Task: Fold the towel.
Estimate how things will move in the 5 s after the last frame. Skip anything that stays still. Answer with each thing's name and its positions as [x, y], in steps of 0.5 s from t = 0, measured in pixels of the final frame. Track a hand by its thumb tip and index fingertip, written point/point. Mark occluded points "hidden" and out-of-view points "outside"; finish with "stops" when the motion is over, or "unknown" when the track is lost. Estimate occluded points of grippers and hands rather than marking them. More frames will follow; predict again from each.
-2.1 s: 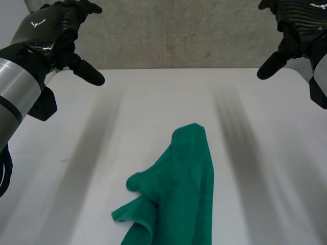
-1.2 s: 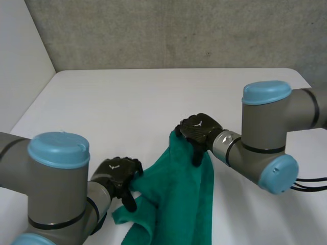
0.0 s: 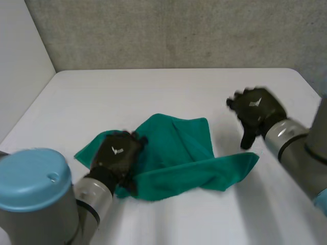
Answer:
green towel: [167, 158] [167, 158] [168, 157] [171, 150] [177, 135] [183, 119] [182, 96] [170, 62] [158, 28] [141, 69] [156, 127]
left hand: [134, 193]/[146, 141] [104, 179]/[113, 131] [99, 185]/[109, 141] [102, 189]/[113, 145] [107, 191]/[117, 148] [111, 194]/[120, 151] [114, 195]/[123, 153] outside outside [70, 86]/[74, 71] [81, 147]/[84, 133]
right hand: [245, 147]/[229, 104] [239, 150]/[228, 124] [239, 144]/[231, 133] [242, 127]/[234, 108] [245, 96]/[239, 82] [249, 66]/[244, 55] [251, 47]/[247, 39] outside outside [270, 83]/[265, 71] [260, 137]/[256, 128]

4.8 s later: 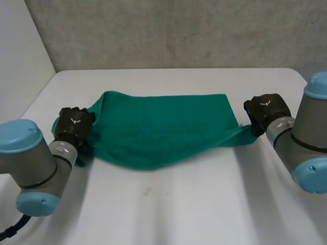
green towel: [156, 129] [157, 126] [160, 136] [163, 126] [165, 103] [172, 126] [172, 140] [171, 135] stops
left hand: [86, 143]/[92, 129] [73, 154]/[72, 139] [55, 147]/[62, 133] [56, 136]/[64, 122] [69, 123]/[75, 109] [67, 160]/[76, 145] [86, 139]/[97, 118] [103, 116]/[113, 90] [98, 117]/[108, 77] [103, 136]/[111, 90] [103, 142]/[110, 97]
right hand: [256, 134]/[252, 125] [265, 141]/[262, 133] [285, 149]/[276, 140] [285, 138]/[275, 129] [272, 116]/[264, 106] [290, 159]/[275, 146] [281, 143]/[271, 128] [266, 112]/[260, 95] [269, 144]/[259, 111] [288, 147]/[281, 128] [276, 146]/[270, 124]

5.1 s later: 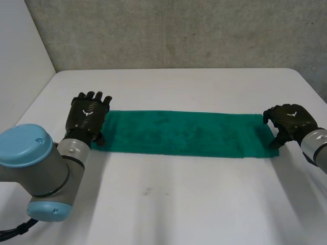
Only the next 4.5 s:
green towel: [171, 133] [172, 133] [172, 133] [184, 135] [199, 137] [210, 138] [218, 142] [193, 141] [190, 141] [180, 139]
left hand: [102, 143]/[109, 98] [101, 144]/[109, 98] [101, 144]/[109, 99] [101, 144]/[109, 98] [102, 144]/[109, 98] [102, 145]/[110, 98] [103, 134]/[110, 85] [118, 121]/[124, 71] [157, 146]/[168, 103] [134, 161]/[144, 115]
right hand: [272, 146]/[266, 122] [277, 147]/[271, 133] [275, 153]/[268, 134] [285, 157]/[277, 135] [298, 161]/[289, 136] [316, 152]/[308, 138] outside [173, 155]/[157, 131] [233, 160]/[223, 134] [190, 130]/[174, 111]

